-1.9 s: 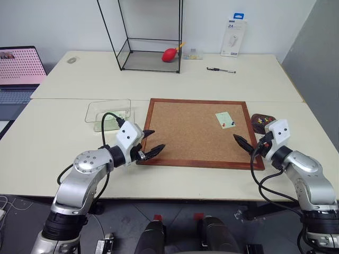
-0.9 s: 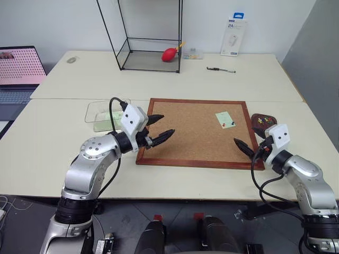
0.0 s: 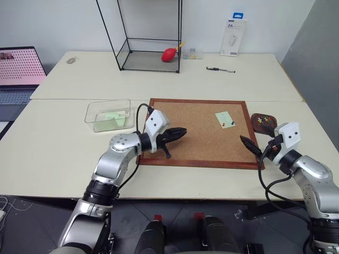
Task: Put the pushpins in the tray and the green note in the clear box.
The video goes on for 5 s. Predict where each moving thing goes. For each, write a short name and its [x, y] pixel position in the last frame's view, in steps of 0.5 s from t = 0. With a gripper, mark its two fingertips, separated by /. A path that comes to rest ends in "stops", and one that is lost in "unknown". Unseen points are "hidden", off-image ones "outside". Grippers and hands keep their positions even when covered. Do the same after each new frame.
left gripper: [186, 130]/[187, 131] [190, 133]/[191, 134] [194, 136]/[195, 137] [197, 138]/[198, 139] stops
right gripper: [240, 135]/[262, 125] [231, 128]/[249, 120] [223, 120]/[236, 115] [216, 113]/[225, 111] [217, 113]/[222, 111] [218, 113]/[220, 112] [218, 101]/[220, 100] [251, 115]/[253, 114] [260, 120]/[263, 119] [251, 118]/[264, 115] [229, 120]/[242, 116]

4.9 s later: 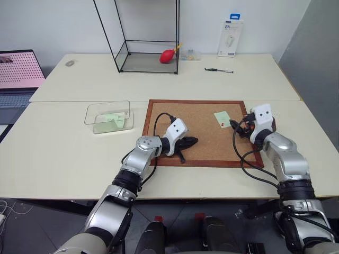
green paper note: [224, 120] [224, 120] [224, 120] [224, 120] [224, 120] [224, 120] [224, 120] [224, 120] [224, 120] [224, 116] [223, 112]
blue pushpin: hidden [233, 123] [231, 117] hidden hidden hidden [261, 122] hidden [261, 122] hidden hidden
red pushpin: [222, 124] [222, 124] [222, 124] [222, 124] [222, 124] [222, 124] [222, 124] [222, 124] [222, 124] [222, 121] [222, 116]
right gripper: [229, 120]/[244, 116] [229, 121]/[236, 119] [228, 116]/[231, 115] [241, 113]/[243, 112] [253, 117]/[256, 115] [255, 120]/[263, 117] [261, 107]/[274, 105] [232, 119]/[249, 114] [219, 124]/[231, 120] [218, 121]/[226, 118] [219, 116]/[224, 114]

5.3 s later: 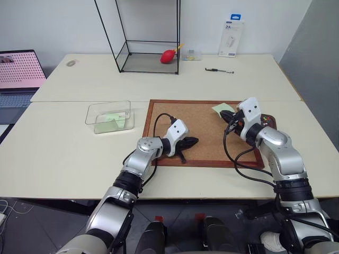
green paper note: [223, 110] [219, 111] [214, 112] [209, 114] [210, 117] [211, 119] [211, 121] [209, 122] [207, 122] [206, 120] [186, 111]
left gripper: [198, 139]/[199, 140] [191, 122]/[199, 130] [192, 113]/[203, 127] [196, 105]/[207, 122] [200, 112]/[208, 123] [205, 118]/[208, 123] [207, 123]/[208, 124] [204, 124]/[205, 125] [201, 124]/[202, 125] [200, 122]/[201, 123] [183, 113]/[184, 114]
right gripper: [220, 113]/[222, 111] [215, 115]/[218, 112] [211, 115]/[213, 113] [207, 115]/[209, 113] [207, 114]/[209, 112] [208, 113]/[209, 111] [213, 110]/[214, 108] [234, 107]/[235, 105] [260, 123]/[262, 122] [256, 121]/[265, 118] [242, 113]/[257, 106]

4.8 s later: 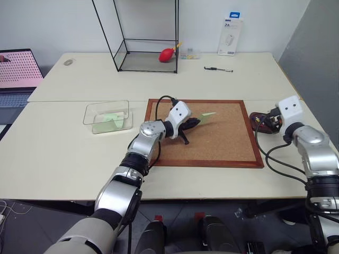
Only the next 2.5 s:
green paper note: [204, 118] [159, 101] [119, 106] [105, 109] [111, 114] hidden
left gripper: [200, 120]/[201, 121] [157, 102]/[158, 104] [116, 108]/[117, 109] [104, 106]/[107, 109] [114, 99]/[124, 107] [135, 113]/[146, 123]
right gripper: [254, 117]/[271, 113] [224, 107]/[236, 95] [196, 123]/[204, 109] [189, 129]/[196, 114] [199, 126]/[209, 113] [210, 129]/[220, 117]

